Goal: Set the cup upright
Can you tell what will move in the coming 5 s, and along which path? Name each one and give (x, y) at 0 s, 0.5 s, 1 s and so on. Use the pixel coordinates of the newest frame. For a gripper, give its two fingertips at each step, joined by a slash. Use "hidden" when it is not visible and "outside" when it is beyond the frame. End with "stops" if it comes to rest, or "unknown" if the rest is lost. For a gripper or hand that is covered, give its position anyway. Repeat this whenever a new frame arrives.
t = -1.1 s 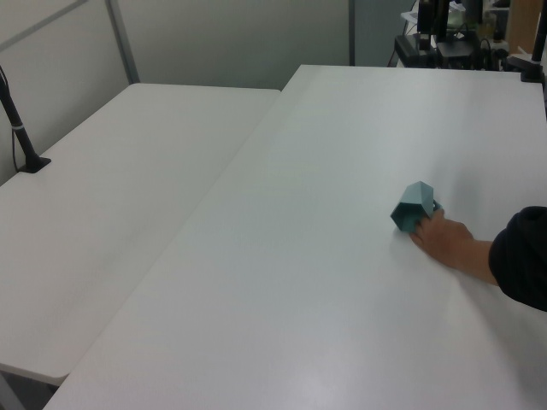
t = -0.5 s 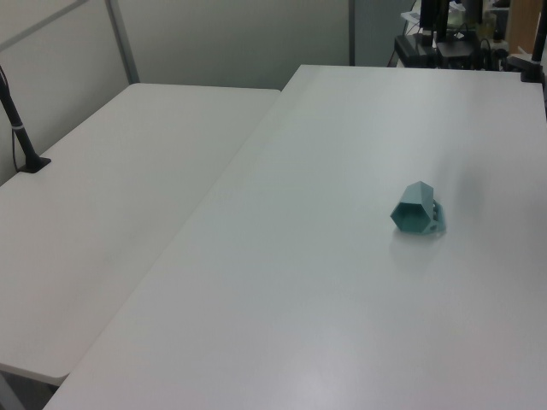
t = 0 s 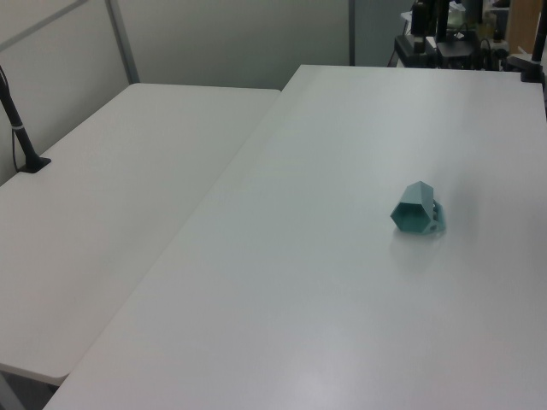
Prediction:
teal hexagonal mug: (416, 208) (416, 208) (416, 208) (416, 208) (416, 208) (417, 208) (417, 208) (408, 197) (399, 172) (396, 156) (393, 142)
gripper: (429, 36)/(418, 52) (413, 65)/(399, 97) (408, 128)/(398, 170) (410, 176)/(402, 219) (414, 186)/(404, 226) (419, 184)/(410, 222) (417, 191)/(415, 201) (410, 183)/(409, 189) (402, 150)/(401, 152) (396, 139)/(395, 140) (400, 130)/(399, 131)

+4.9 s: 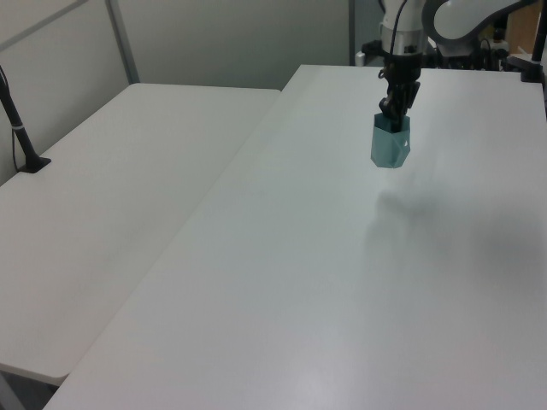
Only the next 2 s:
teal hexagonal mug: (391, 141) (404, 147) (406, 161) (402, 161) (401, 161)
gripper: (398, 128)/(397, 129) (414, 137)/(413, 137) (415, 151)/(414, 151) (419, 142)/(406, 149) (411, 64)/(389, 71)

